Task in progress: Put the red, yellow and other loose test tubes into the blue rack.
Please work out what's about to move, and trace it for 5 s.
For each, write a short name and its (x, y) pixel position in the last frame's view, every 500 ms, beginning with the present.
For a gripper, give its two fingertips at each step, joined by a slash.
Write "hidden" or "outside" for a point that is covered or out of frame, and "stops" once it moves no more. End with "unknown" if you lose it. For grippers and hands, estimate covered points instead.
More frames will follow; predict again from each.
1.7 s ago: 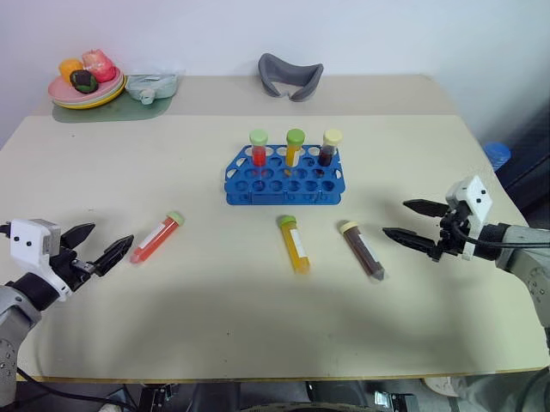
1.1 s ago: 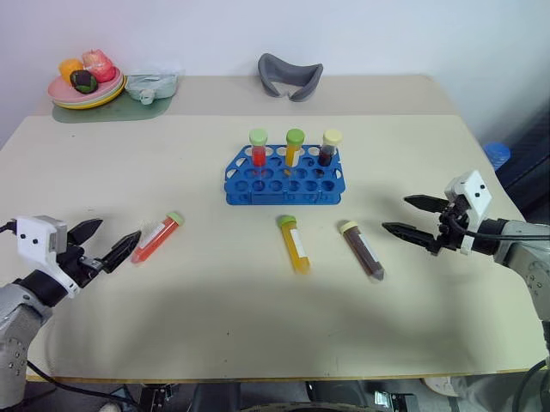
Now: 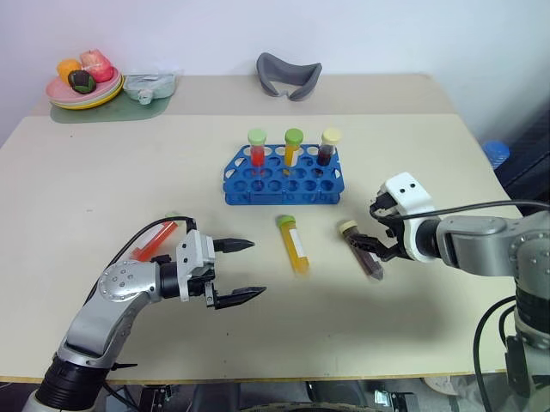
dark brown test tube with cream cap: (363, 251) (364, 250) (366, 249) (369, 248) (344, 221) (320, 181) (324, 172) (329, 162) (332, 157) (330, 172) (329, 175)
left gripper: (255, 244)/(267, 288) (256, 247)/(268, 291) (256, 249)/(268, 294) (256, 251)/(268, 296) (244, 239)/(260, 279) (233, 226)/(253, 261) (235, 213)/(257, 244) (236, 199)/(261, 228) (238, 190)/(264, 217) (240, 190)/(265, 217) (223, 195)/(247, 223)
right gripper: (349, 239)/(377, 209) (352, 242)/(377, 219) (356, 245)/(377, 230) (358, 247)/(376, 239) (332, 222)/(351, 211) (308, 185)/(330, 171) (313, 171)/(334, 161) (317, 156)/(339, 151) (319, 149)/(341, 146) (309, 154)/(345, 145) (313, 170)/(349, 148)

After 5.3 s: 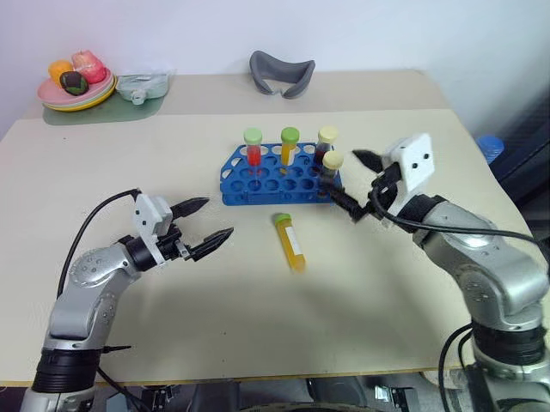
yellow test tube with green cap: (290, 243) (290, 243) (289, 244) (289, 244) (286, 244) (294, 242) (277, 211) (272, 155) (277, 150) (289, 158) (291, 161)
left gripper: (210, 198)/(234, 227) (213, 209)/(235, 241) (217, 230)/(233, 264) (214, 244)/(230, 279) (211, 253)/(224, 292) (216, 249)/(229, 287) (221, 226)/(239, 261) (222, 193)/(247, 221) (214, 185)/(242, 211) (202, 183)/(231, 207) (207, 187)/(235, 212)
right gripper: (319, 181)/(352, 151) (284, 227)/(312, 199) (273, 225)/(306, 209) (268, 232)/(304, 219) (265, 234)/(302, 221) (279, 233)/(298, 226) (261, 208)/(281, 194) (257, 152)/(278, 138) (261, 140)/(283, 131) (275, 148)/(297, 142) (279, 150)/(301, 145)

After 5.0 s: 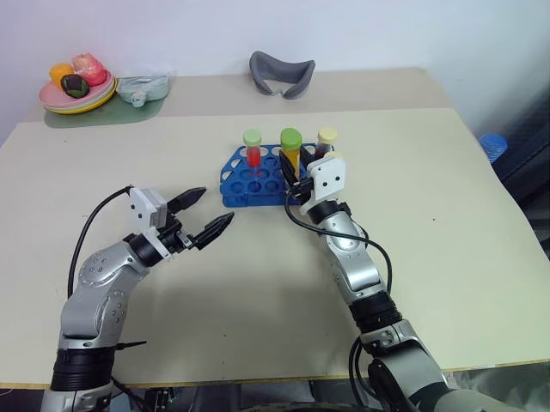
yellow test tube with green cap: (291, 161) (289, 167) (291, 177) (292, 177) (292, 177) (292, 177) (292, 177) (292, 177) (290, 177) (299, 177) (297, 177)
red test tube with pale green cap: hidden hidden hidden (153, 240) (153, 240) (152, 240) (150, 238) (147, 236) (167, 167) (167, 143) (229, 152)
left gripper: (207, 187)/(235, 212) (211, 190)/(238, 215) (212, 192)/(239, 218) (169, 182)/(200, 202) (143, 196)/(173, 218) (138, 218)/(163, 242) (140, 221)/(160, 239) (142, 224)/(157, 237) (159, 158)/(180, 167) (159, 137)/(182, 140) (223, 142)/(244, 147)
right gripper: (279, 150)/(301, 145) (276, 154)/(297, 150) (266, 154)/(308, 135) (254, 187)/(281, 141) (273, 251)/(283, 201) (281, 269)/(285, 218) (278, 268)/(283, 217) (275, 268)/(281, 216) (275, 260)/(283, 208) (276, 223)/(296, 179) (284, 241)/(303, 201)

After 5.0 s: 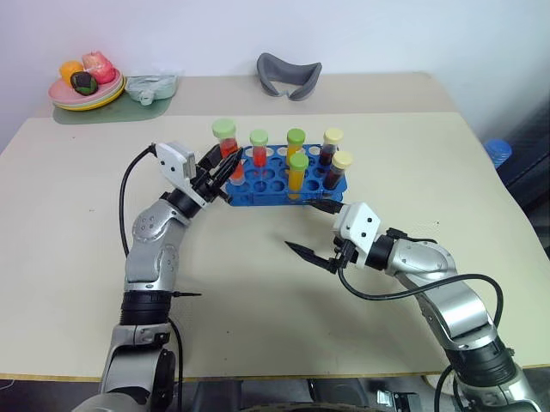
red test tube with pale green cap: (229, 152) (214, 143) (249, 151) (260, 160) (260, 159) (257, 159) (256, 159) (254, 158) (257, 160) (262, 166) (264, 174)
left gripper: (223, 142)/(244, 147) (206, 137)/(227, 137) (242, 142)/(261, 145) (253, 147)/(273, 156) (253, 146)/(272, 156) (251, 147)/(269, 157) (249, 148)/(268, 157) (247, 148)/(265, 153) (250, 150)/(269, 156) (256, 157)/(274, 166) (241, 166)/(262, 179)
right gripper: (284, 241)/(303, 201) (272, 244)/(293, 203) (266, 242)/(289, 203) (266, 241)/(289, 202) (267, 242)/(290, 203) (268, 242)/(290, 203) (266, 241)/(290, 202) (264, 239)/(288, 201) (263, 238)/(287, 200) (263, 237)/(287, 200) (276, 237)/(301, 200)

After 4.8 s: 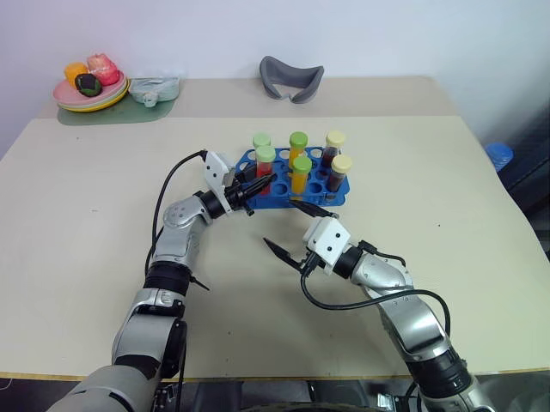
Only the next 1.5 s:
left gripper: (259, 163)/(277, 175) (216, 170)/(239, 184) (173, 177)/(201, 194) (144, 185)/(175, 203)
right gripper: (263, 237)/(287, 200) (296, 236)/(321, 201) (328, 235)/(354, 202) (352, 235)/(378, 202)

